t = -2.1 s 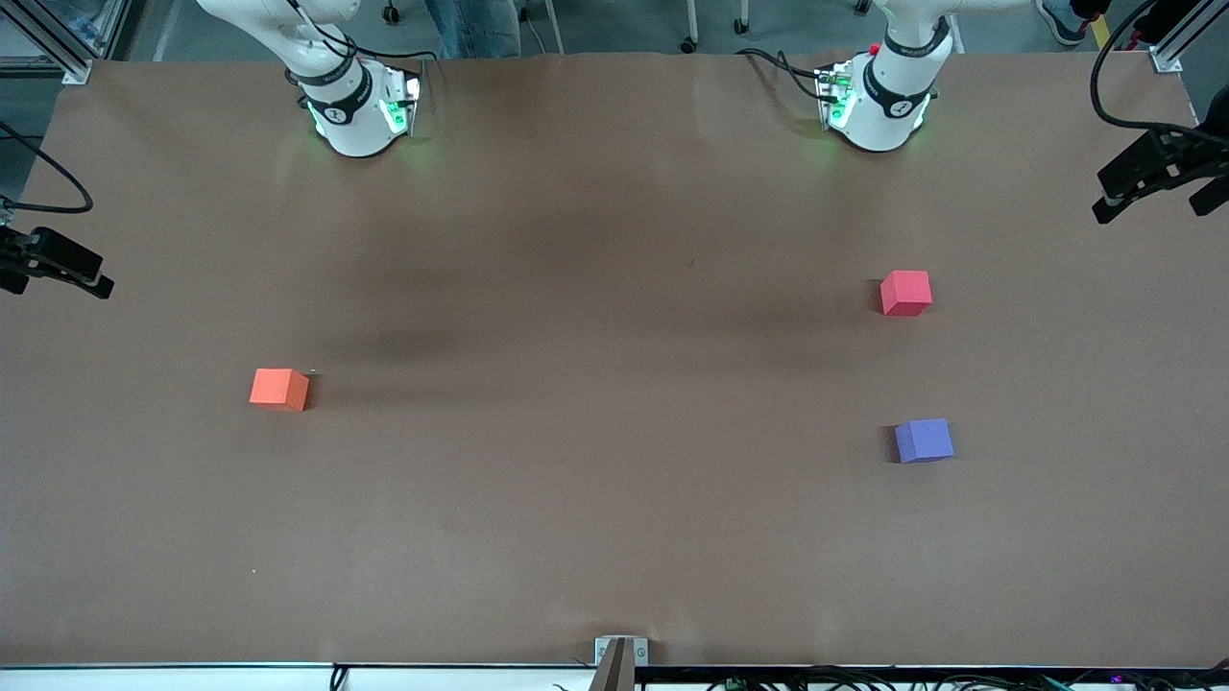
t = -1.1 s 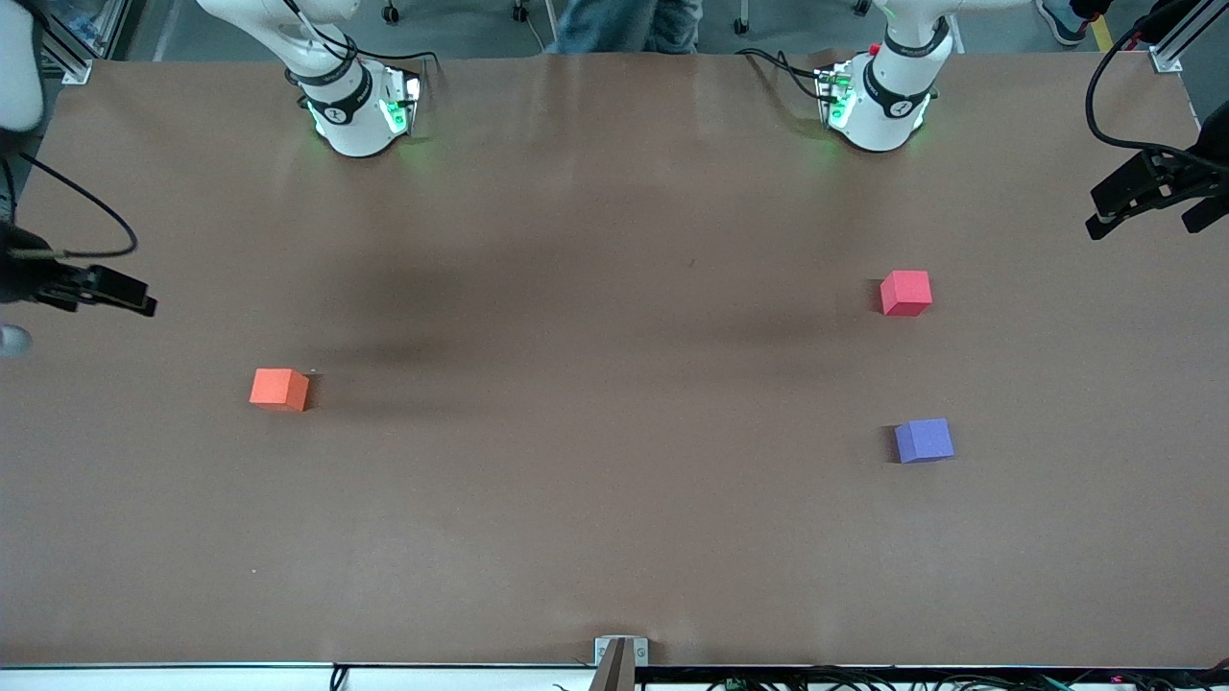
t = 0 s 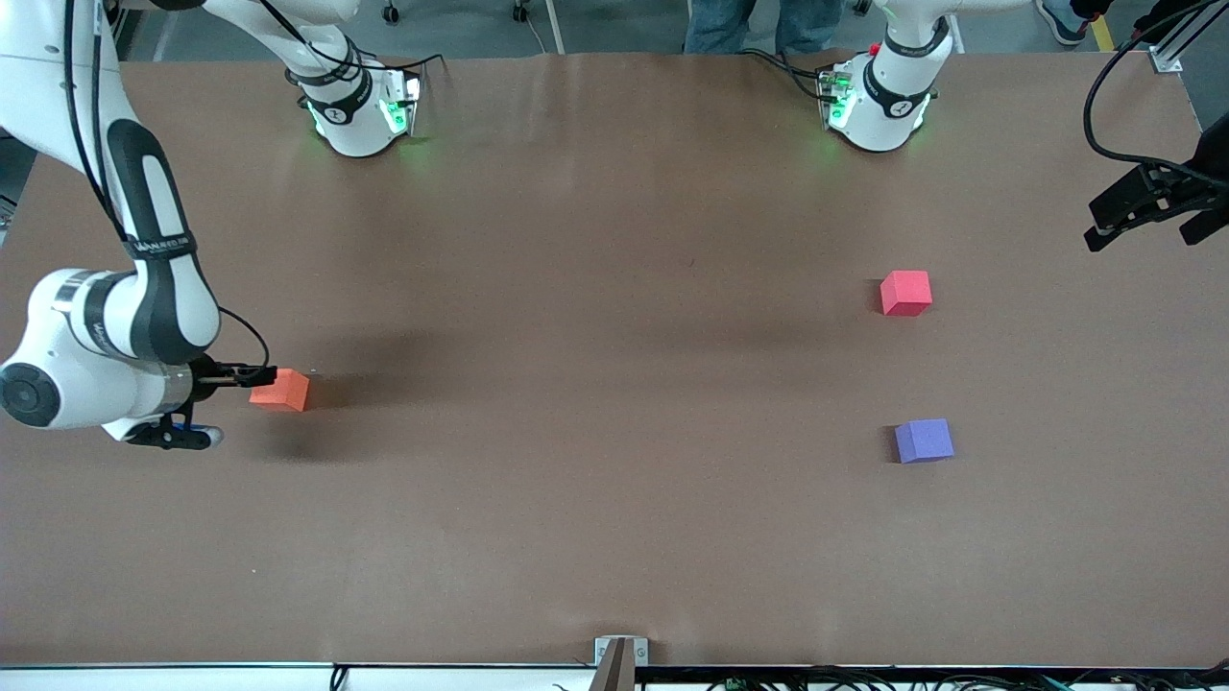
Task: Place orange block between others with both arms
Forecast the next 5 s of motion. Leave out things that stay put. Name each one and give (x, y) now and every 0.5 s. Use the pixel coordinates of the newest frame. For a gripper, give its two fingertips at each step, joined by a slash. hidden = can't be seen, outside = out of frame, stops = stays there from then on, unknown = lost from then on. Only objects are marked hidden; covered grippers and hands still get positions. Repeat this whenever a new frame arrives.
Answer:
orange block: (280, 390) (280, 390) (280, 390) (281, 395) (352, 402) (465, 403) hidden (606, 373) (613, 375) stops
robot's left gripper: (1093, 244)/(1182, 238) (1097, 245)/(1186, 238) (1097, 246)/(1186, 239) (1098, 248)/(1187, 241) (1097, 251)/(1186, 244) (1098, 251)/(1187, 244) (1098, 251)/(1187, 244) (1098, 252)/(1187, 245) (1085, 254)/(1172, 248) (1016, 286)/(1091, 280) (819, 358)/(882, 338)
robot's right gripper: (220, 367)/(271, 371) (239, 377)/(288, 378) (247, 383)/(295, 383) (260, 384)/(290, 384) (298, 420)/(329, 415) (483, 410)/(508, 387) (566, 398)/(574, 368) (599, 383)/(599, 354) (607, 391)/(608, 349) (542, 417)/(558, 366) (292, 485)/(349, 439)

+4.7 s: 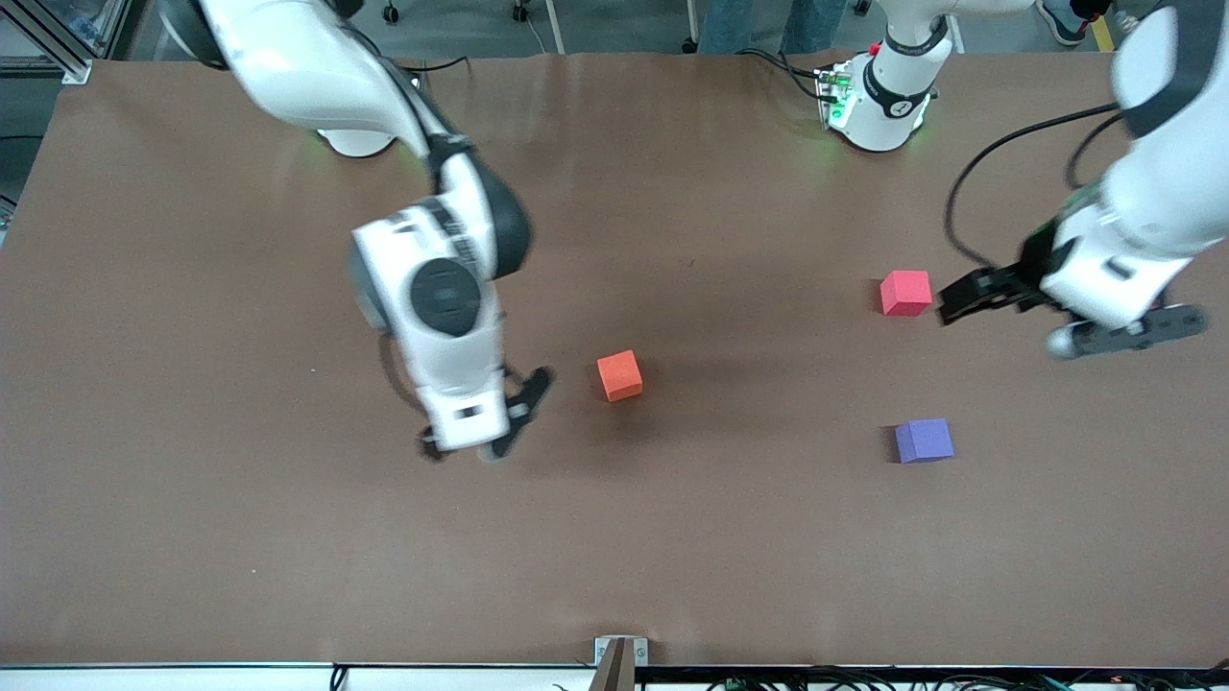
orange block: (618, 376) (618, 376) (618, 376) (618, 376) (618, 376) hidden (616, 376) (655, 384) hidden (874, 390) (913, 379)
robot's left gripper: (944, 318)/(1014, 306) (747, 379)/(805, 355) (624, 409)/(671, 381) (595, 403)/(640, 377) (594, 397)/(640, 375) (594, 394)/(641, 374) (602, 388)/(631, 376) (635, 399)/(662, 386) (747, 416)/(777, 402) (856, 401)/(888, 390) (909, 388)/(939, 380)
robot's right gripper: (446, 447)/(481, 395) (238, 477)/(303, 442) (176, 410)/(250, 411) (4, 352)/(80, 370) outside/(70, 315) (27, 303)/(104, 308) (15, 280)/(95, 285) (20, 277)/(100, 281) (28, 281)/(108, 284) stops

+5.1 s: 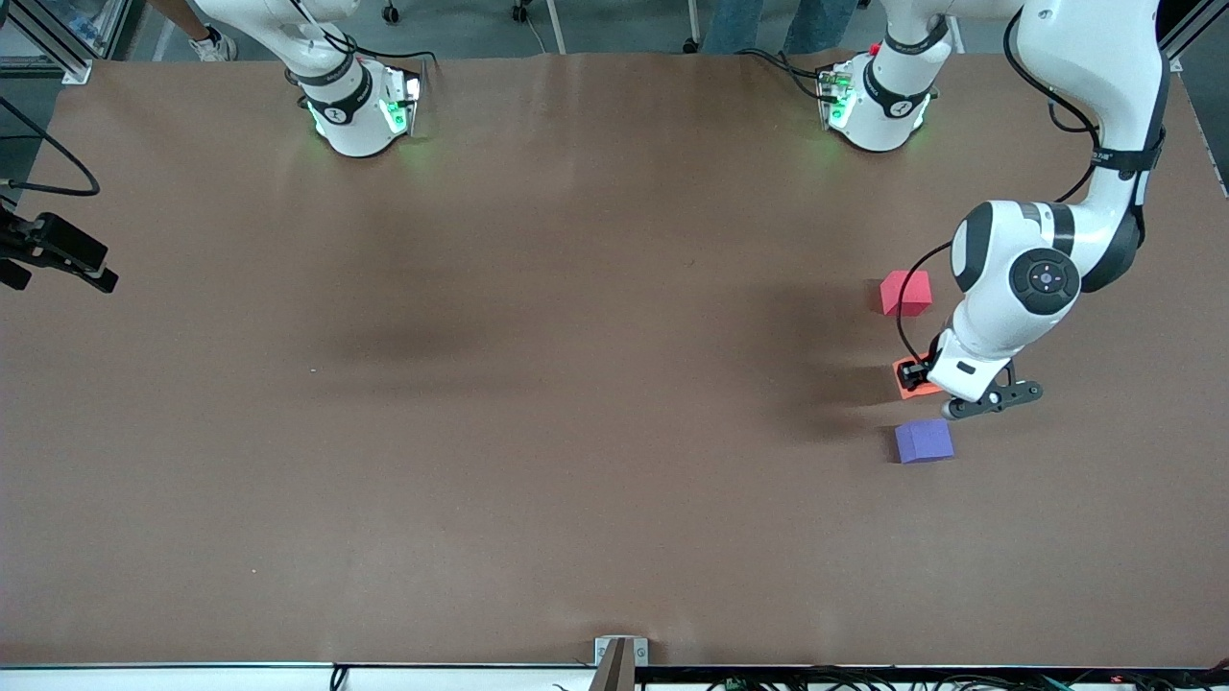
robot's left gripper: (911, 386)/(941, 378) (910, 374)/(939, 370) (906, 371)/(935, 368) (900, 369)/(929, 367) (892, 366)/(938, 364) (902, 367)/(955, 364) (960, 354)/(1024, 348) (1022, 331)/(1097, 322) (1051, 318)/(1135, 313) (1069, 311)/(1155, 307) (1070, 294)/(1158, 295)

